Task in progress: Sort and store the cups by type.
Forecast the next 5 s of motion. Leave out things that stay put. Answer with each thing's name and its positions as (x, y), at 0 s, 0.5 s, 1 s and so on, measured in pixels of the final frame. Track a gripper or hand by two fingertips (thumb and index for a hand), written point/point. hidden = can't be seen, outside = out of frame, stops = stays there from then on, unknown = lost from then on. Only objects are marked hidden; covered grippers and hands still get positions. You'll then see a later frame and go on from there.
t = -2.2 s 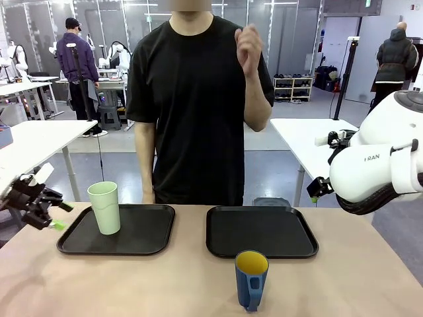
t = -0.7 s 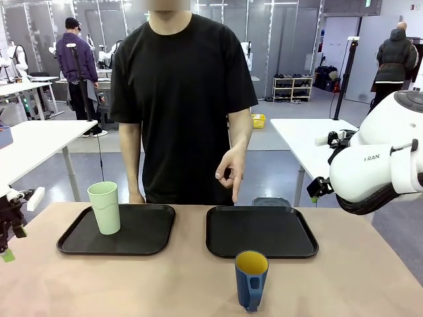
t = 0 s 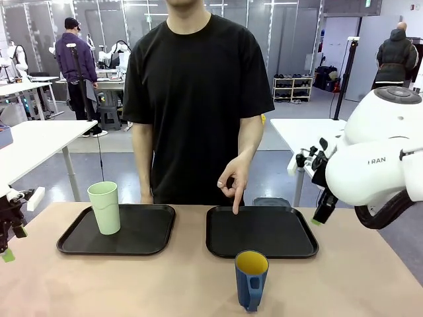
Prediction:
robot's right gripper: (326, 197)/(315, 220) (324, 207)/(328, 234) (324, 208)/(327, 235) (312, 224)/(320, 250) (293, 236)/(300, 263) (279, 247)/(286, 276) (275, 253)/(284, 280) (275, 254)/(284, 280) (272, 264)/(283, 291) (267, 269)/(278, 295) (262, 269)/(272, 296)

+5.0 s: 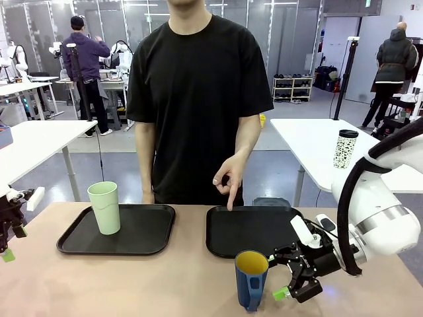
blue mug with yellow interior: (252, 280) (252, 280) (252, 280) (252, 280) (252, 280) (252, 279) (253, 279) (253, 278) (256, 267) (261, 255) (262, 248)
hand on the right: (215, 183)/(229, 210) (214, 184)/(229, 211) (214, 185)/(229, 212) (216, 185)/(232, 211) (219, 185)/(235, 211) (220, 186)/(233, 206) (220, 187)/(228, 200) (220, 188)/(224, 194) (230, 194)/(234, 198) (240, 204)/(245, 210) (239, 206)/(243, 214)
robot's right gripper: (262, 269)/(272, 296) (256, 269)/(266, 296) (251, 270)/(262, 297) (245, 269)/(255, 296) (240, 270)/(251, 297) (238, 267)/(250, 293) (236, 278)/(244, 295) (236, 274)/(246, 294) (241, 250)/(250, 271) (244, 245)/(253, 266) (244, 246)/(253, 267)

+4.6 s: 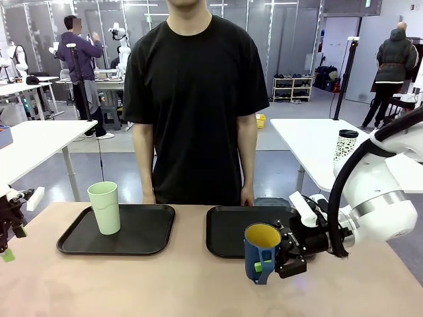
blue mug with yellow interior: (262, 252) (262, 247) (270, 219) (275, 197) (271, 201) (267, 206) (265, 211) (262, 217) stops
hand on the left: (154, 210)/(151, 219) (150, 208)/(147, 217) (149, 207)/(145, 216) (149, 207)/(145, 216) (150, 208)/(146, 217) (151, 209)/(147, 218) (150, 209)/(146, 218) (148, 209)/(145, 218) (147, 210)/(144, 219) (143, 211)/(139, 220) (137, 211)/(133, 221)
hand on the right: (243, 206)/(247, 213) (238, 207)/(242, 214) (237, 207)/(240, 214) (237, 207)/(241, 214) (238, 207)/(242, 214) (239, 207)/(243, 215) (238, 208)/(241, 215) (236, 208)/(240, 215) (234, 208)/(238, 215) (229, 206)/(232, 213) (223, 204)/(224, 210)
robot's right gripper: (244, 246)/(253, 267) (245, 243)/(253, 264) (257, 208)/(264, 224) (261, 193)/(266, 205) (261, 195)/(265, 207) (255, 203)/(258, 215) (252, 209)/(254, 221) (251, 214)/(253, 225) (252, 214)/(255, 226) (255, 214)/(258, 228) (262, 214)/(265, 227)

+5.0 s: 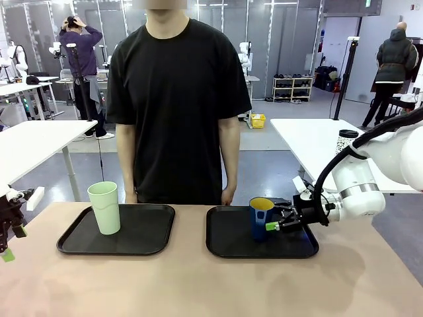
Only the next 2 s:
hand on the right: (223, 204)/(224, 210) (222, 199)/(221, 204) (222, 195)/(220, 200) (224, 200)/(222, 204) (224, 203)/(226, 207)
robot's right gripper: (262, 214)/(265, 227) (277, 214)/(280, 228) (290, 212)/(291, 226) (302, 208)/(299, 223) (301, 210)/(298, 225)

